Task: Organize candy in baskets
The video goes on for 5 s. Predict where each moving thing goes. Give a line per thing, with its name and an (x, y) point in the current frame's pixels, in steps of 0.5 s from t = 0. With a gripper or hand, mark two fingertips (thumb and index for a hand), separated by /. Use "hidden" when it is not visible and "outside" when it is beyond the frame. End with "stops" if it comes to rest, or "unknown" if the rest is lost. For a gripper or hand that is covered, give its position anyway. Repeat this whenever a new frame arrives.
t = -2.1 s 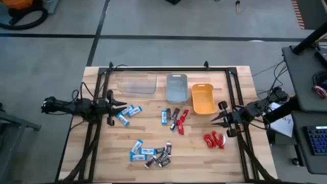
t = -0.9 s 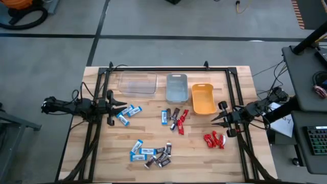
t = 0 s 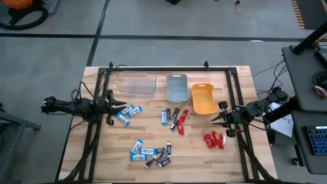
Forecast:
person's hand: outside outside outside outside outside outside outside (34, 52)/(38, 52) (52, 89)/(58, 89) (45, 128)/(49, 129) (56, 160)/(61, 157)
robot's left gripper: (127, 104)/(127, 107) (123, 99)/(123, 102) (126, 109)/(125, 112) (134, 116)/(133, 118) (136, 110)/(135, 113) (138, 111)/(137, 113) stops
robot's right gripper: (211, 125)/(210, 123) (210, 119)/(209, 118) (207, 125)/(207, 125) (211, 126)/(212, 125) (210, 125)/(210, 125) (217, 138)/(218, 137) (216, 138)/(220, 134) (213, 135)/(217, 132) (212, 134)/(214, 132) (212, 133)/(212, 133) (202, 125)/(202, 125)

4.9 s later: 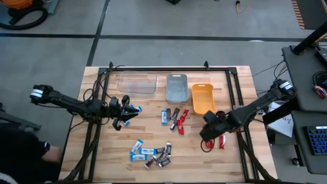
red candy bar: hidden (193, 118) (185, 96) (185, 84) (183, 85) (175, 84) (174, 85) (175, 87) stops
robot's left gripper: (139, 111)/(139, 114) (139, 111)/(139, 114) (139, 111)/(139, 114) (139, 112)/(139, 114) (140, 110)/(139, 112) (140, 111)/(140, 113) (143, 114)/(142, 116) (143, 117)/(143, 119) (140, 123)/(140, 125) (125, 127)/(125, 129) (123, 125)/(123, 129)
robot's right gripper: (204, 126)/(204, 126) (190, 111)/(190, 111) (183, 86)/(183, 86) (187, 79)/(187, 79) (186, 81)/(186, 81) (174, 80)/(174, 80) (173, 82)/(173, 82) (174, 85)/(178, 81) (181, 96)/(183, 92) (181, 102)/(183, 97) (181, 103)/(182, 99)

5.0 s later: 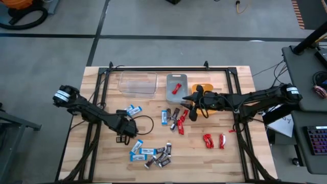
blue and white candy bar: hidden hidden hidden hidden hidden (142, 96) hidden hidden hidden (137, 85) (137, 85)
robot's left gripper: (124, 125)/(124, 130) (122, 118)/(122, 122) (124, 118)/(124, 122) (125, 121)/(125, 122) (140, 121)/(139, 122) (143, 91)/(143, 91) (139, 79)/(140, 79) (139, 81)/(140, 83) (143, 86)/(145, 88) (152, 112)/(152, 115) (154, 123)/(154, 126)
robot's right gripper: (181, 104)/(182, 99) (181, 104)/(182, 99) (181, 105)/(182, 100) (181, 106)/(182, 101) (183, 111)/(183, 108) (184, 117)/(184, 114) (184, 117)/(184, 114) (184, 117)/(184, 114) (184, 118)/(185, 115) (191, 127)/(192, 126) (183, 102)/(183, 101)

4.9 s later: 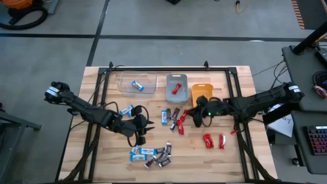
blue and white candy bar: (138, 157) (138, 157) (138, 157) (138, 157) (138, 157) (138, 157) (138, 157) (138, 157) (138, 155) (136, 155) (138, 122)
robot's left gripper: (154, 123)/(154, 126) (149, 117)/(150, 121) (148, 116)/(149, 119) (149, 117)/(150, 120) (149, 117)/(150, 120) (151, 137)/(151, 141) (142, 150)/(141, 157) (138, 154)/(137, 162) (138, 153)/(137, 158) (136, 155)/(136, 157) (143, 139)/(143, 140)
robot's right gripper: (186, 111)/(186, 110) (178, 98)/(179, 97) (189, 101)/(190, 100) (203, 116)/(204, 115) (209, 132)/(211, 131) (208, 132)/(210, 130) (207, 130)/(208, 129) (206, 129)/(207, 127) (206, 129)/(207, 127) (205, 128)/(206, 127) (204, 127)/(205, 125)

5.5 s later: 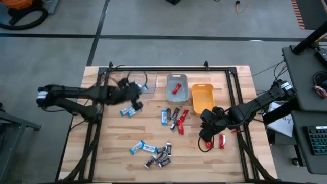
red candy bar: (180, 127) (180, 127) (180, 127) (180, 127) hidden hidden hidden hidden hidden hidden (176, 111)
robot's left gripper: (141, 91)/(141, 92) (134, 79)/(135, 80) (134, 82)/(135, 83) (134, 81)/(137, 84) (143, 99)/(145, 103) (145, 115)/(147, 120) stops
robot's right gripper: (201, 126)/(202, 125) (200, 125)/(201, 123) (199, 125)/(200, 124) (198, 126)/(199, 124) (197, 125)/(198, 123) (189, 129)/(190, 127) (181, 135)/(184, 131) (179, 131)/(184, 127) (179, 131)/(182, 129) (181, 131)/(182, 130) (178, 110)/(178, 109)

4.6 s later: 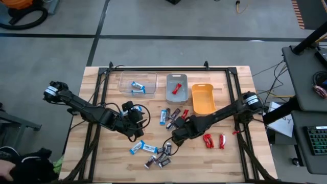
red candy bar: hidden (175, 107) (174, 88) hidden hidden (176, 97) stops
dark brown candy bar: (171, 124) (171, 124) (171, 124) (171, 124) (171, 124) (171, 124) (171, 124) (171, 124) (172, 124) (174, 126) (178, 130)
robot's left gripper: (145, 114)/(147, 119) (145, 114)/(147, 119) (145, 116)/(147, 121) (146, 116)/(147, 121) (150, 119)/(152, 124) (163, 126)/(164, 131) (169, 126)/(170, 131) (169, 124)/(171, 129) (169, 124)/(170, 126) (173, 130)/(173, 130) (175, 131)/(175, 131)
robot's right gripper: (181, 131)/(181, 130) (177, 103)/(178, 102) (178, 88)/(179, 88) (177, 89)/(179, 87) (179, 93)/(182, 90) (183, 109)/(185, 104) (188, 117)/(190, 112) (190, 118)/(191, 113) (189, 118)/(191, 113) (187, 128)/(188, 123) (186, 131)/(186, 126)

